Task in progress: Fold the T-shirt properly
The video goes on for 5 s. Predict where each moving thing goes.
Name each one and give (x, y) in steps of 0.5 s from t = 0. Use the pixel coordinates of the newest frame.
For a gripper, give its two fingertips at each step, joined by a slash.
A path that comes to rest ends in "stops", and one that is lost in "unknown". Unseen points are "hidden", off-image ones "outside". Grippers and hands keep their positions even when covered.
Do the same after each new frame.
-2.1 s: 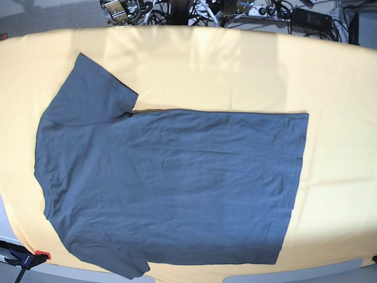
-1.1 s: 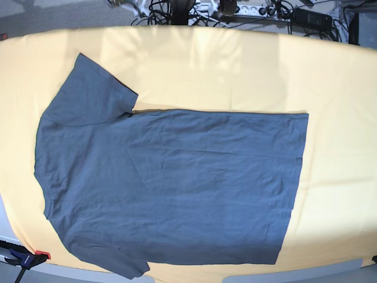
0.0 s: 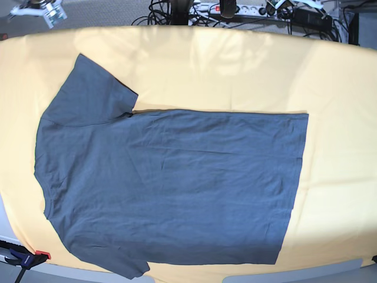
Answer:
robot's left gripper: (274, 12)/(273, 12) (289, 66)/(289, 65) (302, 101)/(302, 101) (313, 126)/(309, 108) (291, 141)/(289, 123) (290, 139)/(290, 137) stops
robot's right gripper: (58, 13)/(58, 14) (49, 77)/(48, 78) (70, 79)/(69, 79) (84, 71)/(83, 72) (84, 72)/(83, 72) (82, 74)/(61, 89) (72, 110)/(54, 122) (75, 114)/(61, 123) (66, 115)/(49, 124) (60, 110)/(45, 117) (50, 113)/(48, 114)

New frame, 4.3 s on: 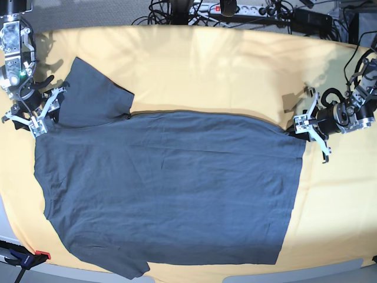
blue T-shirt: (158, 179) (158, 178) (157, 176) (156, 166) (155, 149) (154, 135) (153, 141) (153, 160) (153, 164) stops
robot's left gripper: (290, 139)/(289, 138) (290, 139)/(289, 138) (295, 137)/(295, 135) (298, 126)/(298, 125) (293, 87)/(293, 86) (291, 66)/(291, 65) (281, 99)/(281, 98) (286, 154)/(286, 153) (285, 154)/(285, 153) (285, 162)/(285, 161) (301, 181)/(289, 162)
robot's right gripper: (61, 109)/(44, 118) (56, 113)/(51, 115) (42, 112)/(41, 113) (37, 102)/(35, 103) (30, 78)/(29, 79) (30, 65)/(29, 66) (29, 95)/(27, 96) (36, 137)/(34, 138) (35, 147)/(33, 148) (35, 153)/(34, 154) (56, 151)/(37, 162)

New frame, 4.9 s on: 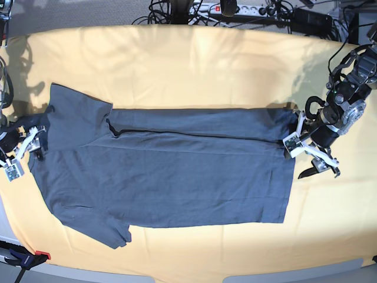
robot's left gripper: (300, 182)/(288, 163) (301, 180)/(288, 162) (301, 180)/(288, 162) (301, 180)/(288, 162) (301, 180)/(289, 162) (301, 180)/(289, 162) (301, 180)/(289, 162) (301, 180)/(288, 162) (303, 180)/(290, 161) (284, 151)/(278, 129) (285, 125)/(283, 103)
robot's right gripper: (45, 159)/(24, 168) (82, 92)/(67, 109) (80, 87)/(63, 104) (71, 95)/(70, 97) (64, 111)/(62, 113) (63, 170)/(62, 171) (78, 182)/(77, 183) (87, 198)/(84, 199) (87, 199)/(65, 206) (47, 207)/(24, 214) (14, 206)/outside

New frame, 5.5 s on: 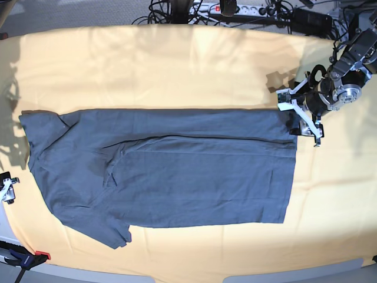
blue T-shirt: (154, 167) (154, 167) (154, 168) (153, 168) (153, 169) (152, 169) (152, 168) (153, 167) (153, 164) (151, 151) (151, 144)
robot's left gripper: (289, 136)/(287, 115) (290, 138)/(288, 124) (282, 141)/(282, 139) (286, 144)/(286, 142) (287, 149)/(286, 147) (287, 153)/(287, 151) (287, 152)/(287, 151) (299, 155)/(299, 153) (296, 136)/(295, 135) (293, 119)/(293, 117) (302, 101)/(302, 99)
robot's right gripper: (15, 203)/outside (20, 193)/outside (28, 182)/(9, 191) (48, 113)/(32, 127) (43, 109)/(27, 124) (36, 109)/(20, 124) (36, 112)/(28, 120) (26, 118)/(24, 119) (26, 112)/(24, 114) (18, 98)/(17, 100) (24, 95)/(23, 97)

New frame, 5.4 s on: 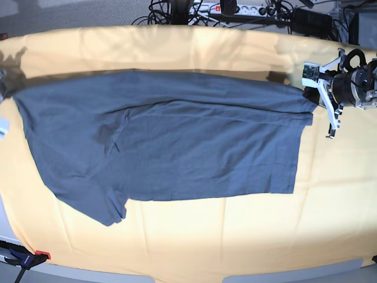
blue T-shirt: (151, 137) (149, 121) (148, 113) (149, 109) (150, 107) stops
robot's left gripper: (303, 101)/(304, 100) (305, 88)/(305, 86) (307, 81)/(307, 79) (301, 75)/(301, 73) (305, 88)/(309, 64) (318, 141)/(315, 118) (363, 194)/(348, 181) (347, 186)/(333, 190) (308, 165)/(297, 169) (276, 160)/(269, 162) (285, 168)/(285, 168)
robot's right gripper: (16, 87)/(14, 89) (12, 56)/(10, 58) (12, 50)/(11, 52) (7, 52)/(5, 54) (7, 49)/(0, 58) outside outside outside outside (5, 144)/outside (51, 173)/(35, 175)

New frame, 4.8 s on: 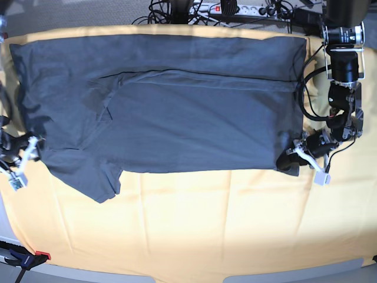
blue T-shirt: (152, 107) (154, 108) (155, 108) (156, 109) (162, 125) (166, 133) (167, 131) (166, 127) (166, 114) stops
robot's left gripper: (284, 165)/(283, 165) (286, 168)/(285, 168) (286, 168)/(285, 168) (285, 169)/(285, 169) (289, 196)/(289, 196) (286, 202)/(286, 202) (278, 191)/(277, 191) (276, 176)/(276, 176) (299, 171)/(299, 171) (297, 154)/(296, 154) (292, 159)/(291, 159)
robot's right gripper: (41, 159)/(26, 165) (54, 183)/(41, 181) (74, 180)/(61, 177) (76, 177)/(74, 177) (69, 198)/(68, 198) (68, 214)/(67, 214) (69, 200)/(68, 200) (64, 168)/(63, 169) (52, 169)/(50, 170) (51, 163)/(50, 164) (51, 162)/(50, 163)

